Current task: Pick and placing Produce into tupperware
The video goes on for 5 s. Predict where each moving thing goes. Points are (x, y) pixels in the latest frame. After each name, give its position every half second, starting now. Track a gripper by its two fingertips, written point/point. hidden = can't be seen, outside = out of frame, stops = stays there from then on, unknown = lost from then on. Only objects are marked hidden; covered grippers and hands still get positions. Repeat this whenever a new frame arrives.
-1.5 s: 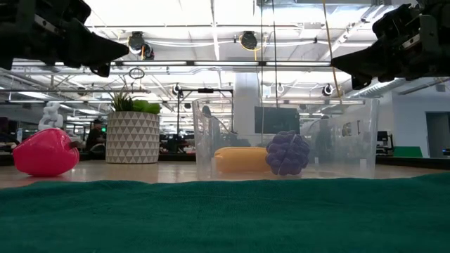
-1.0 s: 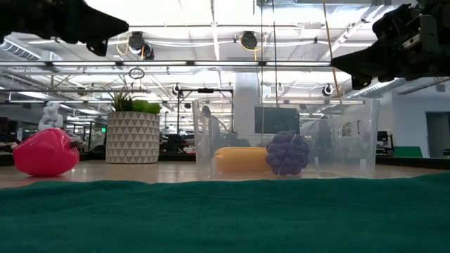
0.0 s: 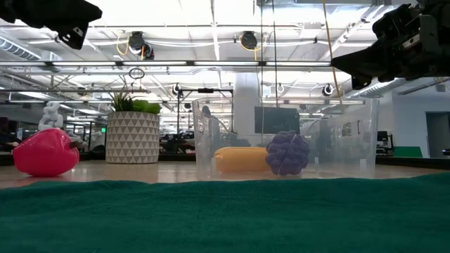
robot's left gripper: (102, 12)/(100, 10) (101, 19)/(94, 10) (99, 7)/outside (98, 13)/outside (88, 24)/(75, 2) (67, 59)/(60, 44) (71, 54)/(63, 42) (73, 57)/(65, 46) (78, 60)/(69, 49) (80, 59)/(69, 48) (82, 67)/(74, 57)

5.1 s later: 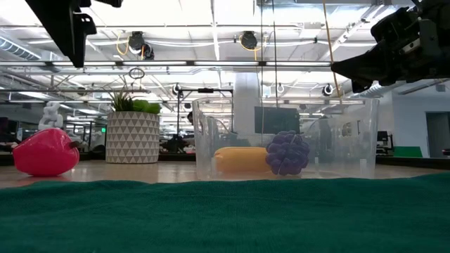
robot's left gripper: (83, 69)/(73, 59) (78, 89)/(58, 78) (78, 107)/(57, 97) (77, 124)/(55, 115) (80, 131)/(59, 125) (78, 131)/(57, 124) (74, 144)/(50, 145) (71, 152)/(47, 157) (75, 151)/(50, 157) (72, 151)/(49, 157) (72, 149)/(53, 153)

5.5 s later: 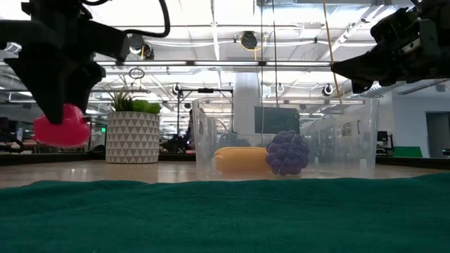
red toy apple: (62, 126) (64, 118) (73, 99) (83, 80) (92, 60) (110, 22) (112, 16) (120, 20) (125, 28) (131, 31) (138, 19)
robot's left gripper: (81, 127)/(62, 128) (83, 119)/(63, 119) (91, 106)/(74, 102) (98, 88)/(83, 81) (104, 66)/(89, 55) (121, 30)/(105, 13) (119, 18)/(103, 1) (128, 26)/(114, 7) (136, 37)/(122, 19) (139, 34)/(125, 16) (145, 26)/(132, 7)

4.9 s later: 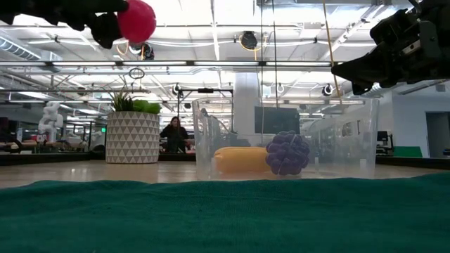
red toy apple: (136, 20) (150, 14) (169, 5) (184, 2) (194, 4) (230, 0) (270, 9) (303, 23) (275, 65) (249, 88) (252, 96)
robot's left gripper: (143, 26)/(129, 7) (155, 18)/outside (173, 6)/outside (190, 10)/outside (198, 10)/outside outside (269, 17)/outside (302, 33)/(300, 6) (277, 77)/(272, 53) (256, 93)/(244, 71) (261, 102)/(249, 82)

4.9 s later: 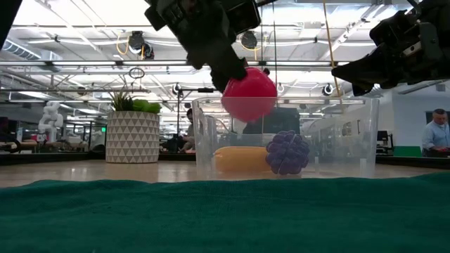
red toy apple: (250, 95) (257, 102) (253, 113) (250, 126) (250, 132) (250, 138) (251, 144) (259, 148) stops
clear plastic container: (285, 138) (285, 138) (285, 138) (285, 138) (281, 138) (278, 138) stops
purple toy grapes: (288, 153) (288, 153) (288, 153) (288, 153) (293, 153) (297, 153) (302, 153) (309, 153) stops
oblong yellow-orange toy food: (245, 160) (245, 160) (245, 160) (245, 159) (243, 159) (240, 159) (238, 159) stops
robot's left gripper: (260, 97)/(248, 76) (265, 106)/(256, 90) (262, 110)/(251, 99) (260, 126)/(247, 116) (256, 132)/(241, 124) (260, 145)/(244, 137) (263, 142)/(245, 129) (267, 140)/(248, 130) (270, 107)/(254, 96) (253, 97)/(251, 96) (244, 70)/(244, 70)

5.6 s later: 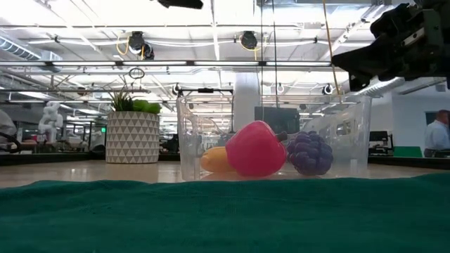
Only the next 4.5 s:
robot's left gripper: (205, 5)/(205, 5) outside (171, 1)/(171, 1) outside (147, 18)/(147, 18) (130, 20)/(130, 20) (125, 23)/(125, 23) (124, 28)/(124, 28) (115, 17)/(115, 17) (111, 37)/(111, 37)
robot's right gripper: (334, 75)/(334, 75) (338, 62)/(338, 62) (338, 61)/(338, 61) (338, 62)/(338, 62) (338, 62)/(338, 62) (339, 62)/(339, 62) (340, 57)/(340, 57) (335, 56)/(335, 56) (348, 41)/(348, 41) (352, 49)/(352, 49)

